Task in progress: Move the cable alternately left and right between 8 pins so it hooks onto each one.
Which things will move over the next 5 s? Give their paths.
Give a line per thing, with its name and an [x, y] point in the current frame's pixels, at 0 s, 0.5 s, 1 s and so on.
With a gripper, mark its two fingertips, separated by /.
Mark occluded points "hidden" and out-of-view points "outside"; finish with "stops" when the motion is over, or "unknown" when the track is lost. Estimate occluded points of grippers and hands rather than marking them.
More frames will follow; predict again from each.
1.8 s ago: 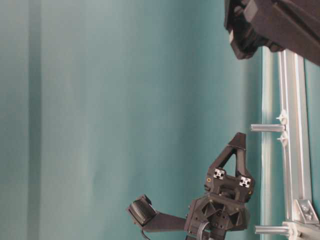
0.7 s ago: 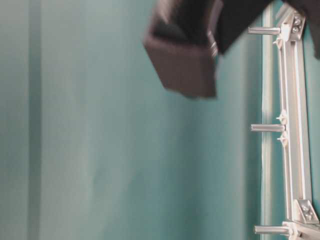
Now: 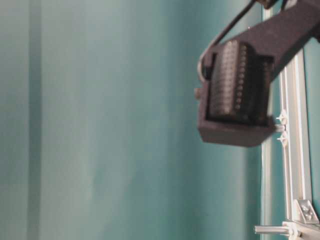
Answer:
white flat cable: hidden hidden hidden hidden [312, 122] [313, 161] hidden hidden hidden hidden hidden
robot's right gripper: outside outside outside [294, 62]/[290, 56] [295, 145]/[292, 135] outside outside outside outside outside outside

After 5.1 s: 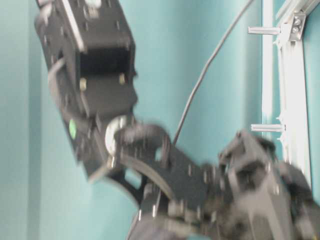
white flat cable: hidden [314, 196] [310, 235] hidden hidden [273, 237] [275, 232] [276, 225] [274, 223] [271, 221] [270, 214]
robot's right gripper: outside [310, 210]/[306, 196] outside/[295, 236] outside outside outside/[255, 231] [267, 225]/[266, 214] [270, 215]/[269, 204] [259, 219]/[258, 208] [250, 228]/[250, 218] [266, 198]/[264, 188]

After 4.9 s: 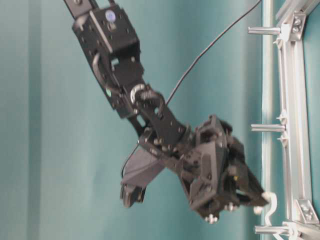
white flat cable: [269, 220] [274, 197] [274, 162] [267, 147] [265, 138] [269, 138] [274, 137] [277, 137] [279, 136] [277, 134] [279, 133]
robot's right gripper: [263, 208]/[262, 198] [268, 172]/[266, 163] [265, 96]/[264, 88] [250, 63]/[249, 55] [234, 47]/[231, 42] [230, 45]/[226, 41] [248, 38]/[243, 34] [257, 31]/[253, 28] [257, 31]/[256, 25] [251, 24]/[251, 15] [260, 20]/[263, 10]

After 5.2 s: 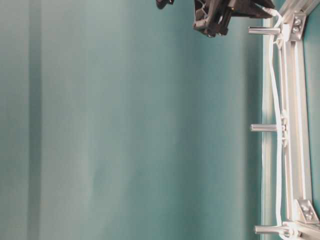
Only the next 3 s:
robot's right gripper: [269, 16]/[273, 5] [267, 13]/[271, 2] [257, 18]/outside [238, 0]/outside [202, 24]/[236, 6] [210, 16]/[236, 5] [217, 10]/[230, 2]

